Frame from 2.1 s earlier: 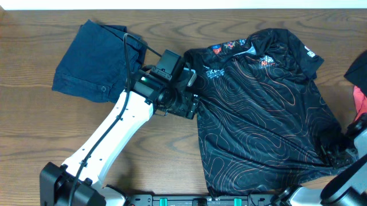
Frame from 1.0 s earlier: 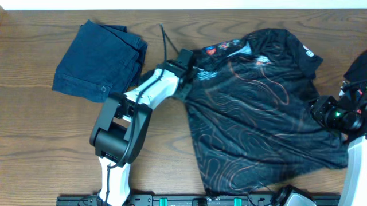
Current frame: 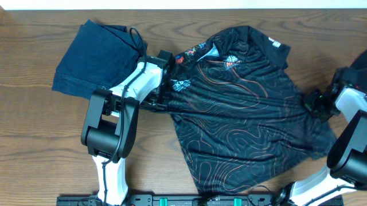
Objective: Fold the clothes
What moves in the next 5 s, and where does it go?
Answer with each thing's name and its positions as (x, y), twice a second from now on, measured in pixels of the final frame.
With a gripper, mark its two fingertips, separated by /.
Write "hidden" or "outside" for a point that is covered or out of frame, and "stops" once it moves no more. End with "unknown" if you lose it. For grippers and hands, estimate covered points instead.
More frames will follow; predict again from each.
black patterned jersey: (239, 112) (240, 112) (242, 112) (255, 109) (259, 109) (259, 109) (259, 109) (256, 108) (250, 105) stops
robot's left gripper: (147, 105)/(158, 107) (158, 93)/(173, 95) (161, 80)/(179, 82) (158, 74)/(178, 76) (164, 66)/(184, 71) (190, 66)/(204, 79) (196, 73)/(197, 73) (172, 51)/(173, 52) (144, 48)/(158, 56) (155, 78)/(170, 85) (150, 98)/(150, 98)
robot's right gripper: (306, 107)/(308, 110) (330, 83)/(335, 89) (318, 120)/(318, 120) (338, 107)/(338, 107) (353, 87)/(355, 92) (323, 77)/(328, 84) (309, 79)/(315, 86) (300, 100)/(306, 106) (283, 119)/(289, 125) (281, 118)/(289, 125) (285, 139)/(289, 143)

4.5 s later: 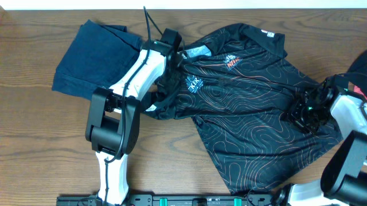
black patterned jersey: (250, 105) (250, 104) (251, 103) (251, 103) (251, 103) (243, 102) (236, 100) (230, 99) (231, 98) (230, 98) (234, 97)
robot's left gripper: (155, 78)/(170, 85) (150, 98)/(150, 98) (127, 88)/(128, 88) (139, 78)/(152, 80) (164, 82)/(164, 82) (139, 78)/(139, 78) (134, 81)/(142, 82) (137, 67)/(153, 68) (138, 72)/(155, 74) stops
robot's right gripper: (281, 118)/(289, 125) (285, 139)/(289, 143) (327, 137)/(329, 141) (323, 105)/(329, 114) (304, 102)/(306, 104) (303, 102)/(306, 105) (305, 98)/(305, 99) (297, 65)/(297, 65) (319, 68)/(325, 76) (310, 97)/(322, 107) (312, 102)/(312, 102)

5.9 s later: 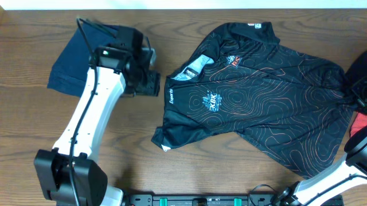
black patterned jersey: (260, 95) (260, 95) (249, 96) (232, 98) (232, 97) (231, 95) (231, 93) (231, 93) (233, 94) (239, 97) (248, 102)
robot's left gripper: (142, 87)/(158, 88) (161, 115)/(176, 117) (139, 99)/(140, 99) (124, 101)/(131, 100) (125, 97)/(145, 93) (132, 99)/(154, 97) (127, 113)/(149, 111) (126, 113)/(148, 111) (126, 113)/(148, 111) (126, 113)/(149, 111) (129, 114)/(152, 112)
robot's right gripper: (344, 97)/(354, 109) (312, 91)/(320, 102) (286, 91)/(297, 100) (285, 95)/(291, 99) (287, 75)/(287, 75) (278, 53)/(283, 60) (312, 80)/(323, 91) (295, 130)/(305, 140) (290, 154)/(300, 164) (307, 168)/(307, 168) (333, 169)/(333, 169)

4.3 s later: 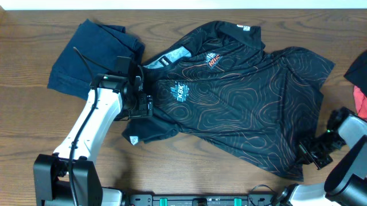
black patterned jersey: (235, 96) (244, 100) (251, 104) (250, 105) (245, 106) (233, 110) (231, 111) (231, 111) (231, 111) (234, 112) (235, 112)
robot's left gripper: (126, 113)/(148, 111) (126, 113)/(149, 111) (139, 127)/(161, 125) (159, 128)/(171, 127) (145, 130)/(145, 130) (129, 141)/(130, 141) (126, 145)/(136, 143) (125, 132)/(141, 129) (123, 125)/(142, 121) (141, 109)/(160, 107) (165, 84)/(183, 88)
robot's right gripper: (298, 163)/(298, 163) (324, 172)/(324, 172) (338, 158)/(340, 163) (339, 137)/(342, 147) (330, 131)/(334, 141) (305, 138)/(309, 147) (315, 156)/(315, 156) (310, 145)/(313, 150) (311, 142)/(312, 144) (325, 150)/(325, 151) (334, 123)/(338, 132)

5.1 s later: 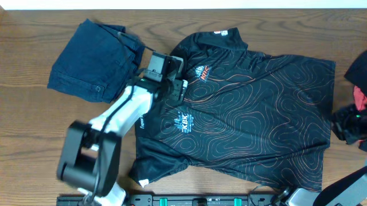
black patterned jersey: (235, 112) (235, 112) (235, 112) (233, 112) (232, 111) (231, 110) (231, 110) (233, 109) (244, 105) stops
robot's left gripper: (167, 81)/(185, 86) (173, 71)/(186, 76) (178, 69)/(183, 71) (162, 57)/(163, 57) (141, 58)/(155, 59) (150, 74)/(173, 78) (147, 91)/(166, 94) (145, 103)/(164, 105) (143, 100)/(165, 101) (135, 129)/(158, 129) (152, 128)/(154, 128)
robot's right gripper: (327, 116)/(331, 125) (279, 102)/(283, 105) (269, 108)/(272, 110) (271, 108)/(274, 110) (273, 109)/(277, 112) (277, 95)/(284, 99) (313, 91)/(313, 91) (307, 81)/(307, 81) (320, 72)/(324, 78) (334, 59)/(341, 68) (315, 81)/(324, 90)

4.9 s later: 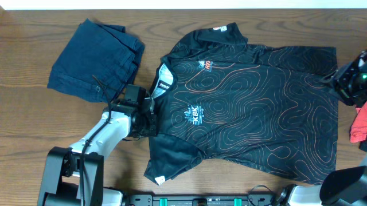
black patterned jersey: (244, 105) (237, 104) (232, 104) (235, 105) (239, 105) (241, 105) stops
robot's left gripper: (148, 131)/(157, 130) (135, 117)/(135, 117) (126, 119)/(138, 117) (121, 127)/(146, 123) (133, 139)/(154, 136) (132, 149)/(154, 145) (149, 171)/(163, 170) (149, 172)/(162, 170) (158, 176)/(160, 176) (174, 145)/(175, 144) (149, 137)/(153, 136)
robot's right gripper: (321, 80)/(329, 89) (294, 105)/(305, 114) (297, 127)/(301, 131) (313, 126)/(313, 126) (315, 104)/(319, 111) (322, 94)/(327, 102) (321, 95)/(326, 103) stops

